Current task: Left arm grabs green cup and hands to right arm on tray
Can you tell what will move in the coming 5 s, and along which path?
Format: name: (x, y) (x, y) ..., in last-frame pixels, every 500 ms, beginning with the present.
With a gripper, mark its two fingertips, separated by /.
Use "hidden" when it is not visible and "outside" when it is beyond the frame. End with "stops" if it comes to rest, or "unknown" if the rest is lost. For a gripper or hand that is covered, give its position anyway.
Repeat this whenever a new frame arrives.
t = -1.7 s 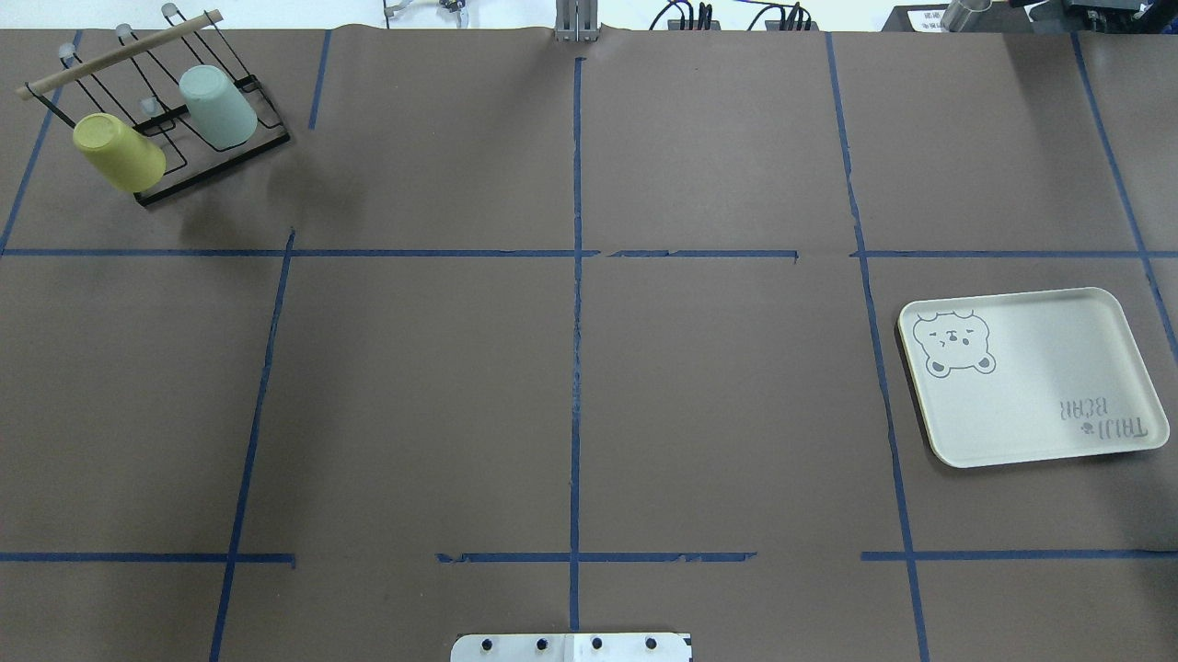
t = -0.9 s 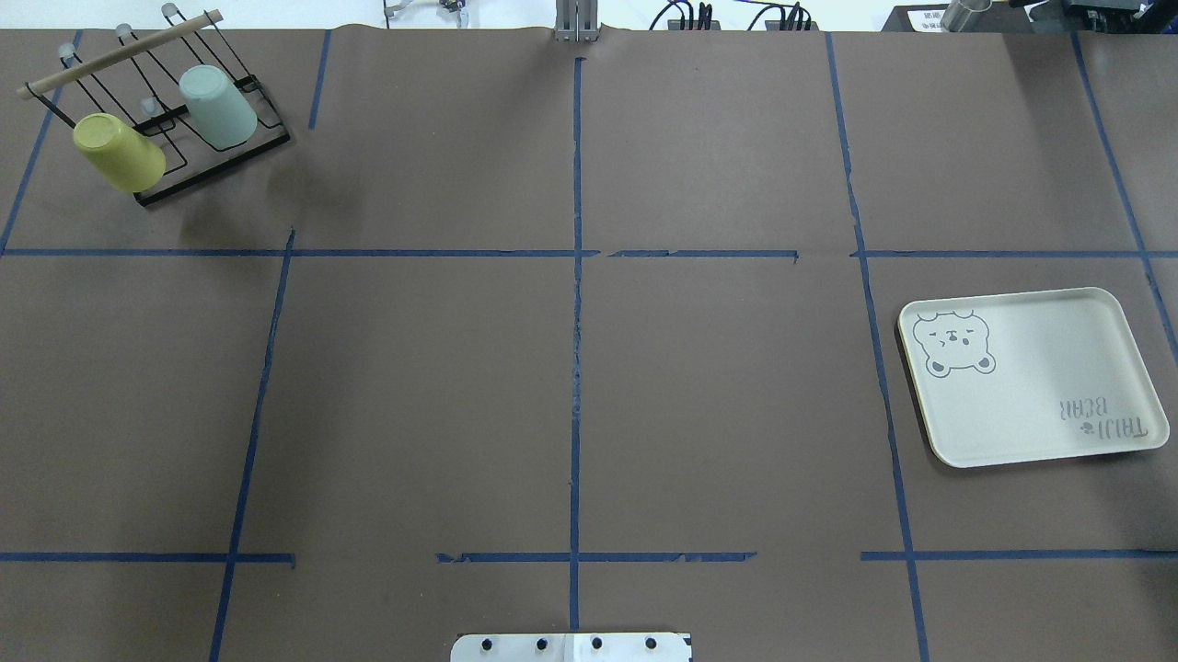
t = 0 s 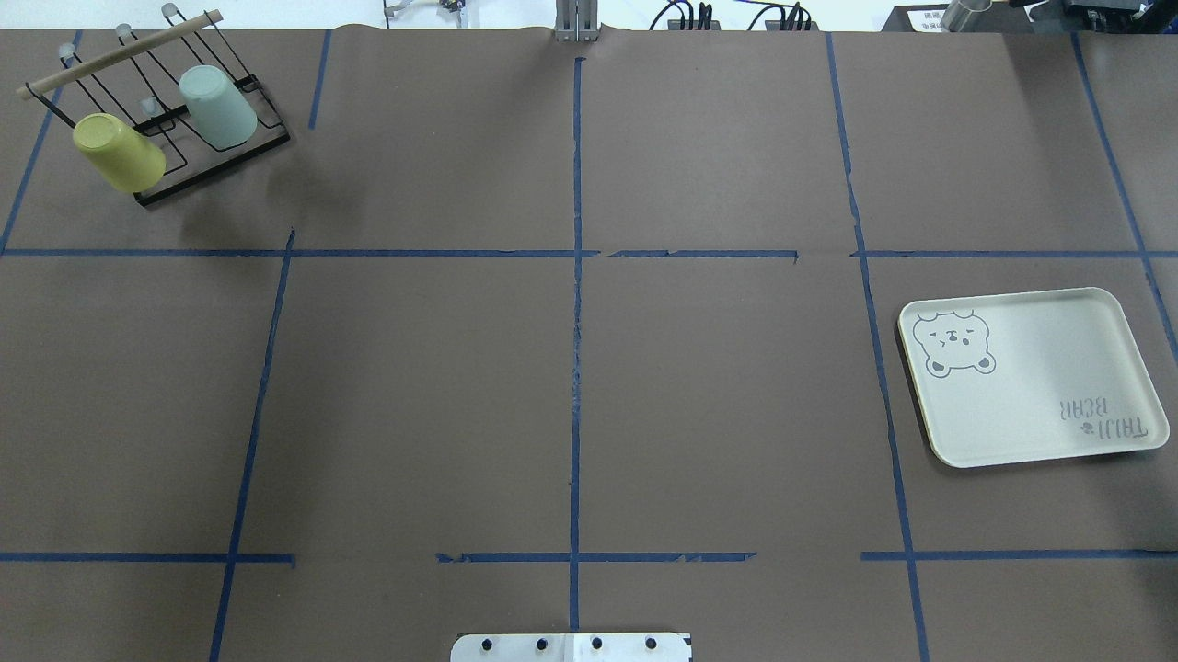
pale green cup: (217, 105) (217, 105) (217, 105) (217, 105) (217, 105) (217, 105) (217, 105) (217, 105) (217, 105) (216, 100) (198, 90)
robot's left gripper: outside outside outside (50, 56)/(131, 35) (128, 69)/(206, 53) (161, 71)/(235, 58) (170, 83)/(242, 73) (166, 94)/(238, 84) (175, 103)/(238, 94) (185, 99)/(234, 92) (142, 88)/(196, 80)

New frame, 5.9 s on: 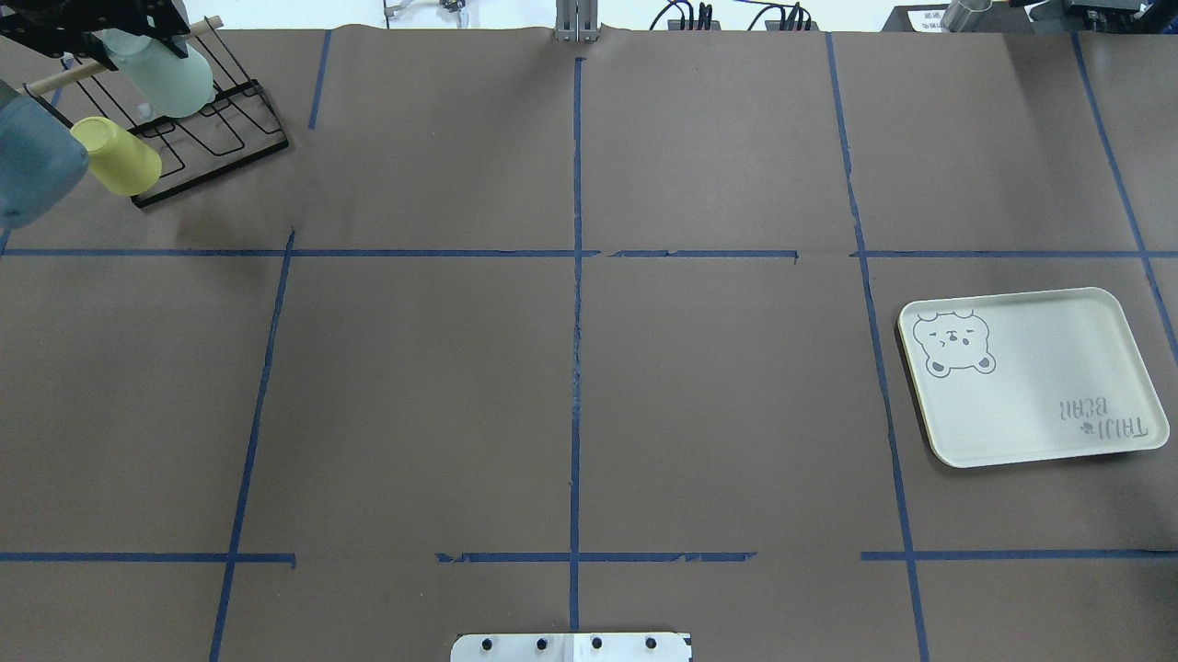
pale green cup: (162, 72) (256, 144) (390, 224) (462, 215) (507, 211) (520, 215) (537, 234) (558, 265) (578, 296) (595, 312) (604, 309)
robot's left gripper: (119, 68)/(181, 51) (216, 156)/(272, 122) (347, 234)/(396, 192) (430, 238)/(468, 186) (480, 237)/(504, 179) (495, 240)/(504, 181) (516, 269)/(516, 207) (546, 306)/(542, 243) (565, 332)/(562, 270) (579, 350)/(576, 288) (590, 346)/(587, 283)
robot's right gripper: outside (1089, 271)/(1151, 273) (955, 249)/(1014, 267) (876, 243)/(923, 282) (803, 223)/(849, 280) (722, 212)/(771, 277) (693, 169)/(708, 255) (679, 172)/(684, 260) (651, 194)/(654, 281) (642, 192)/(643, 280) (626, 215)/(630, 288)

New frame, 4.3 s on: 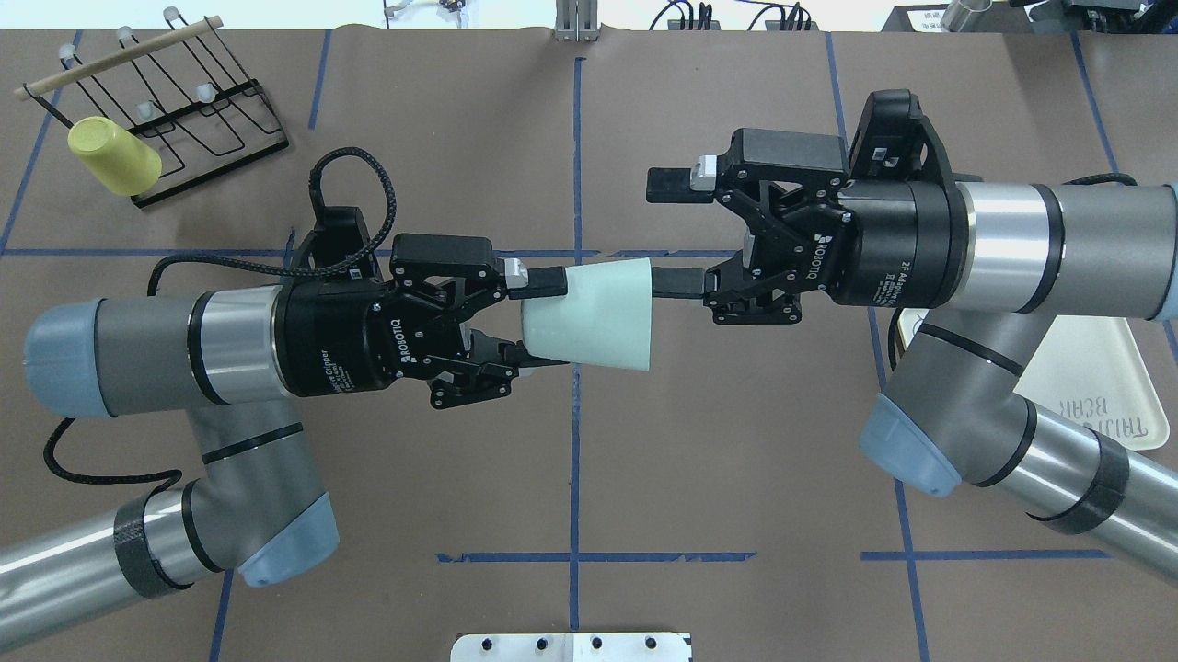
pale green cup: (589, 314) (602, 310) (605, 308) (608, 307) (628, 310) (647, 312) (718, 275) (846, 211) (947, 206) (1057, 281) (1073, 353)
robot's left gripper: (574, 348)/(571, 286) (587, 345)/(584, 283) (590, 346)/(586, 283) (585, 348)/(579, 272) (570, 348)/(561, 258) (563, 333)/(552, 241) (544, 299)/(533, 208) (518, 248)/(534, 169) (436, 240)/(494, 197) (298, 233)/(380, 227) (168, 215)/(256, 230)
robot's right gripper: (644, 192)/(646, 280) (634, 203)/(637, 286) (618, 242)/(620, 277) (621, 261)/(621, 269) (624, 263)/(624, 267) (650, 275)/(650, 279) (737, 244)/(736, 247) (850, 177)/(851, 180) (957, 172)/(958, 174) (1042, 264)/(1044, 264) (1052, 343)/(1054, 343)

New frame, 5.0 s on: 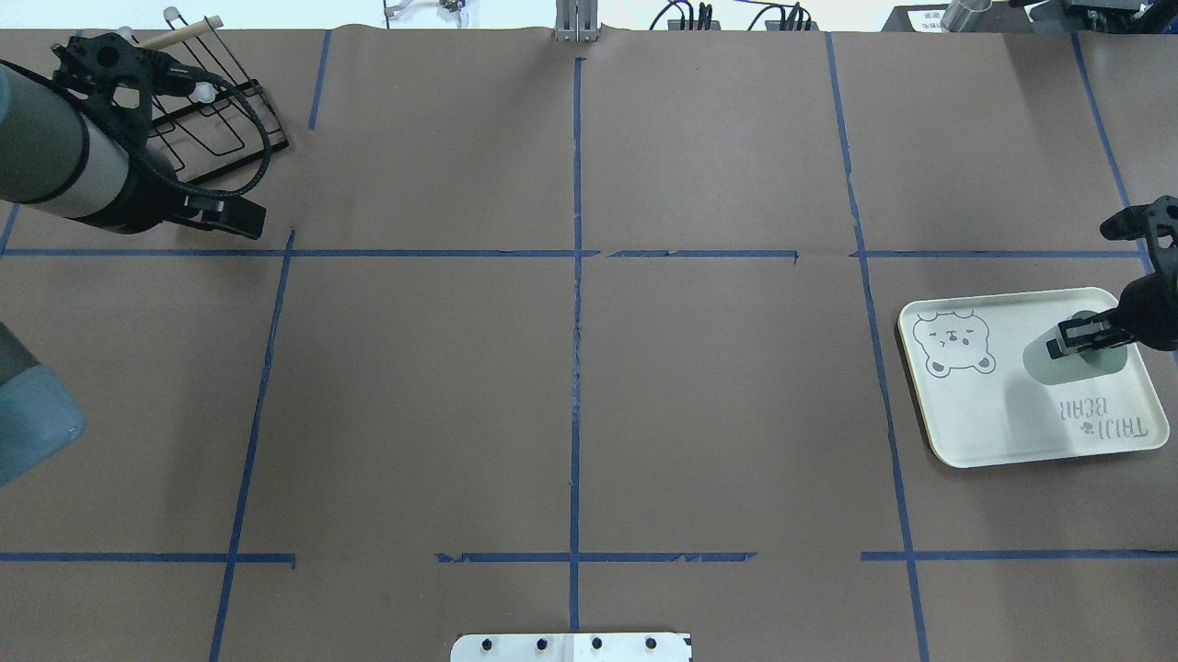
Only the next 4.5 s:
robot's left gripper: (168, 215)/(256, 230) (120, 221)/(209, 240) (118, 221)/(207, 241) (116, 220)/(205, 240) (69, 215)/(160, 239) outside/(10, 230) outside outside outside outside
robot's right gripper: (1052, 343)/(1054, 343) (1046, 363)/(1048, 363) (1042, 365)/(1048, 364) (1029, 353)/(1081, 343) (1084, 292)/(1152, 283) outside outside outside outside outside

